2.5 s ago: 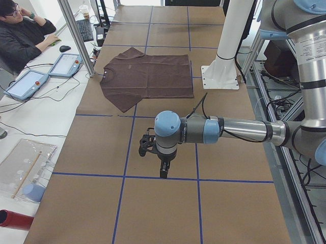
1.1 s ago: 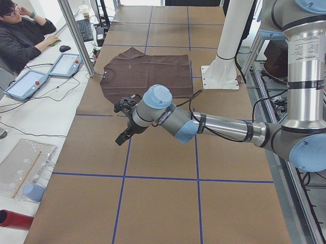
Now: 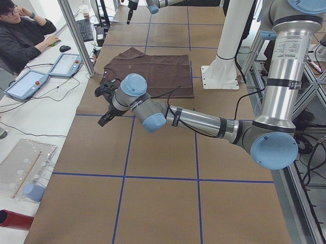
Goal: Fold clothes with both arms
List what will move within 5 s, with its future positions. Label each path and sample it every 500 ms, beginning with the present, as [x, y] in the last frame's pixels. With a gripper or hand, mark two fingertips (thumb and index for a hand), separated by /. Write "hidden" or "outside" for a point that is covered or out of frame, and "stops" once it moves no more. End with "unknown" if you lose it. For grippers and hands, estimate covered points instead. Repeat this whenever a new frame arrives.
hand on the left: [19, 12]/[15, 9] [18, 11]/[14, 8] [17, 11]/[14, 8] [18, 10]/[14, 8] [18, 10]/[14, 7] [18, 10]/[15, 7] [18, 11]/[15, 9] [18, 12]/[14, 9] [18, 13]/[15, 12] [18, 13]/[16, 15] [19, 14]/[18, 19]
robot's left gripper: [102, 124]/[116, 113] [103, 123]/[116, 112] [103, 123]/[117, 112] [103, 123]/[117, 112] [103, 123]/[117, 112] [103, 123]/[117, 112] [103, 123]/[117, 112] [104, 123]/[117, 112] [104, 123]/[117, 112] [103, 124]/[117, 113] [108, 119]/[121, 108]
robot's right gripper: [128, 24]/[129, 20] [128, 41]/[129, 37] [129, 46]/[130, 43] [130, 48]/[131, 45] [131, 49]/[132, 46] [131, 49]/[132, 46] [131, 48]/[132, 48] [129, 48]/[129, 48] [126, 54]/[127, 54] [128, 59]/[128, 58] [125, 54]/[127, 49]

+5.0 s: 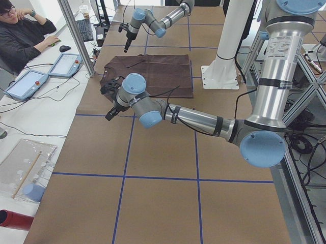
hand on the left: [19, 14]/[18, 19] [19, 14]/[18, 19] [19, 13]/[17, 18] [19, 13]/[16, 14] [18, 13]/[15, 11] [20, 12]/[16, 9] [22, 11]/[17, 8] [22, 12]/[17, 10] [21, 13]/[18, 14] [19, 14]/[18, 18] [19, 14]/[18, 19]
robot's left gripper: [110, 118]/[121, 107] [115, 108]/[122, 97] [119, 105]/[121, 98] [119, 110]/[120, 104] [120, 112]/[121, 107] [121, 112]/[122, 107] [122, 109]/[122, 108] [123, 98]/[123, 98] [128, 86]/[128, 86] [128, 85]/[128, 85] [127, 86]/[128, 81]
robot's right gripper: [125, 52]/[127, 47] [129, 30]/[129, 25] [135, 18]/[134, 14] stops

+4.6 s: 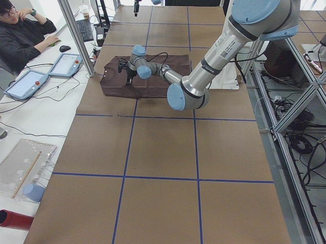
hand on the left: [19, 14]/[18, 19] [19, 14]/[18, 19] [19, 13]/[17, 17] [19, 11]/[16, 13] [19, 10]/[15, 8] stops
robot's left gripper: [127, 85]/[127, 85] [127, 85]/[129, 78] [139, 80]/[141, 70] [162, 78]/[163, 68] [178, 83]/[177, 76] [186, 94]/[185, 87] [190, 98]/[188, 91] [192, 98]/[191, 93] [192, 98]/[191, 94] stops
robot's right gripper: [136, 16]/[135, 13] [136, 17]/[135, 14] [143, 27]/[144, 24] [161, 33]/[164, 31] [173, 42]/[177, 40] [176, 43]/[179, 41] stops

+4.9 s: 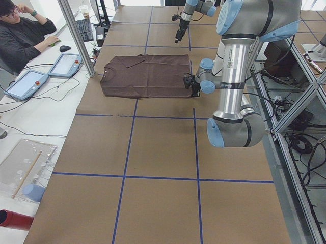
brown T-shirt: [147, 77] [147, 77] [147, 77] [147, 77] [147, 77] [147, 77] [147, 77] [152, 74] [160, 71] [157, 72] [152, 73]
robot's left gripper: [192, 97]/[192, 96] [192, 96]/[192, 95] [192, 95]/[192, 95] [190, 95]/[190, 94] [190, 94]/[190, 94] [190, 93]/[190, 93] [190, 93]/[189, 93] [190, 90]/[190, 90] [200, 70]/[200, 69] [196, 64]/[196, 63] [167, 66]/[167, 66]
robot's right gripper: [176, 43]/[179, 41] [177, 46]/[180, 44] [181, 50]/[184, 48] [185, 54]/[187, 52] [186, 55]/[188, 53] [186, 57]/[188, 55] [187, 56]/[187, 56] [186, 53]/[186, 53] [193, 34]/[193, 34] [192, 26]/[192, 26] [174, 25]/[174, 25]

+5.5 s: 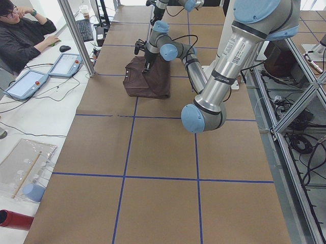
brown T-shirt: [148, 74] [148, 74] [147, 75] [146, 76] [146, 76] [146, 76] [146, 76] [146, 76] [146, 76] [144, 78] [142, 82]
robot's left gripper: [145, 73]/[145, 73] [131, 83]/[131, 83] [126, 90]/[126, 90] [125, 95]/[126, 94] [127, 96]/[131, 87] [148, 98]/[150, 88] [159, 99]/[159, 93] [164, 99]/[165, 94] [165, 97]/[165, 96] [165, 97]/[165, 97] [152, 103]/[152, 102]
robot's right gripper: [154, 30]/[154, 30] [138, 43]/[138, 42] [134, 50]/[134, 50] [134, 51]/[134, 50] [130, 48]/[134, 43] [132, 44]/[136, 39] stops

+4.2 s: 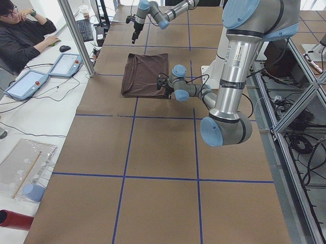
brown T-shirt: [146, 76] [143, 80] [140, 84] [134, 88] [128, 91] stops
hand on the left: [19, 14]/[19, 20] [19, 13]/[17, 15] [19, 12]/[16, 11] stops
robot's left gripper: [165, 97]/[165, 96] [163, 98]/[163, 98] [139, 107]/[139, 107] [111, 110]/[111, 110] [101, 112]/[101, 112] [101, 111]/[107, 103] [104, 109]/[110, 101] [104, 109]/[111, 101] stops
robot's right gripper: [133, 44]/[136, 39] [133, 43]/[136, 39] [133, 43]/[136, 39] [133, 43]/[136, 38] [134, 44]/[137, 40] [133, 53]/[137, 49] [130, 64]/[132, 61] [132, 71]/[134, 68] [134, 73]/[136, 70] stops

